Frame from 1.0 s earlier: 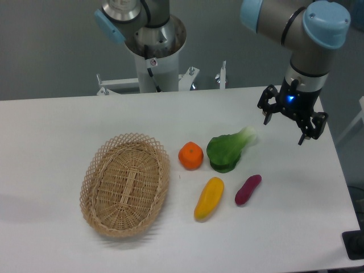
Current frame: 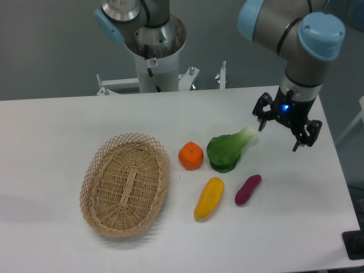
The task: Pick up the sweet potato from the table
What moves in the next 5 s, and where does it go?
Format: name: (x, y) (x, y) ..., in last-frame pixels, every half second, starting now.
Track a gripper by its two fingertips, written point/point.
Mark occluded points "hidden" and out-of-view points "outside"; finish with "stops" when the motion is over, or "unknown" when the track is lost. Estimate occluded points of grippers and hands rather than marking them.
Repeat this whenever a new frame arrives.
purple sweet potato: (248, 190) (248, 190) (248, 190) (248, 190) (248, 190) (250, 191) (254, 192) (257, 194) (248, 187) (231, 175) (214, 163)
gripper: (293, 148)/(262, 129) (282, 182)/(249, 166) (268, 190)/(240, 174) (266, 189)/(239, 174) (259, 191)/(233, 176) (253, 191)/(240, 183) (253, 190)/(244, 185) (276, 195)/(266, 190) (245, 187)/(233, 183) (215, 164)/(203, 160) (216, 161)/(203, 157)

